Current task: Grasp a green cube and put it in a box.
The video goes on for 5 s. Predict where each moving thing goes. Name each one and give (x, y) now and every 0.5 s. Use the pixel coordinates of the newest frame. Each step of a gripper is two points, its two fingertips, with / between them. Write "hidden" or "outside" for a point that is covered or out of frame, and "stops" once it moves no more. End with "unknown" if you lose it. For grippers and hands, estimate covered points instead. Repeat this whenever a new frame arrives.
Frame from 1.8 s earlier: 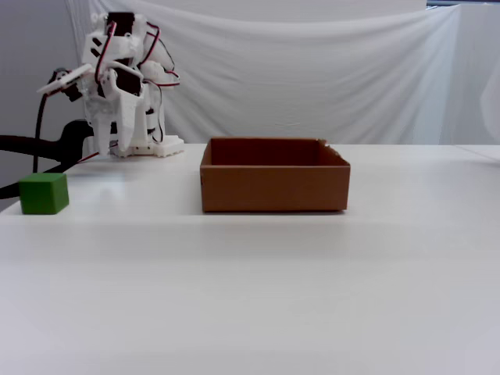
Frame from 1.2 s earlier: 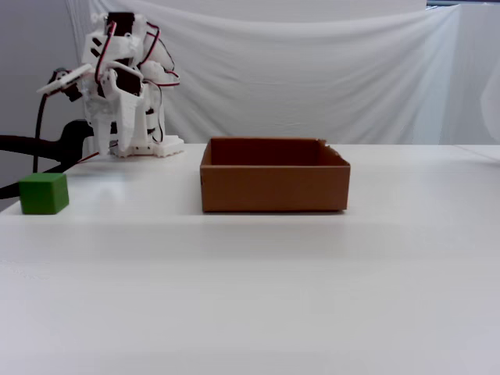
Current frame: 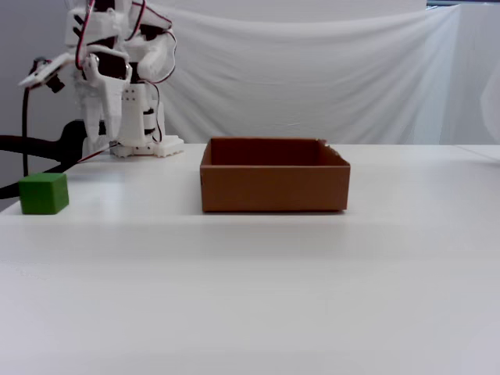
green cube: (44, 193) (44, 193) (44, 193) (44, 193) (44, 193) (44, 193) (85, 176) (193, 125) (261, 137) (270, 165) (264, 171)
white robot gripper: (94, 141)/(112, 139) (46, 148)/(83, 151) (32, 163)/(75, 165) (29, 172)/(71, 176) (27, 180)/(68, 185) (26, 187)/(65, 195) (67, 173)/(105, 179) (176, 127)/(213, 126) (243, 140)/(279, 137) (251, 167)/(287, 165) (226, 134)/(266, 131)

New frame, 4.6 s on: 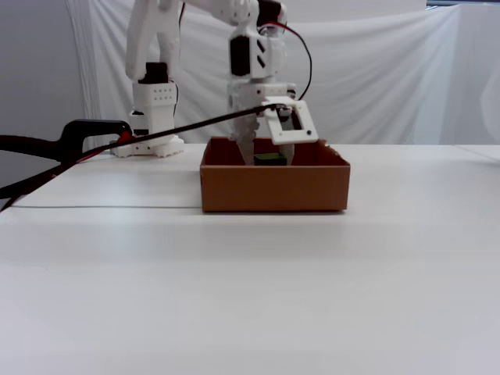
white robot gripper: (251, 171)/(287, 170) (220, 125)/(261, 121) (177, 137)/(209, 134) (134, 149)/(157, 146) (115, 154)/(134, 150) (110, 154)/(129, 148) (106, 154)/(125, 146) stops

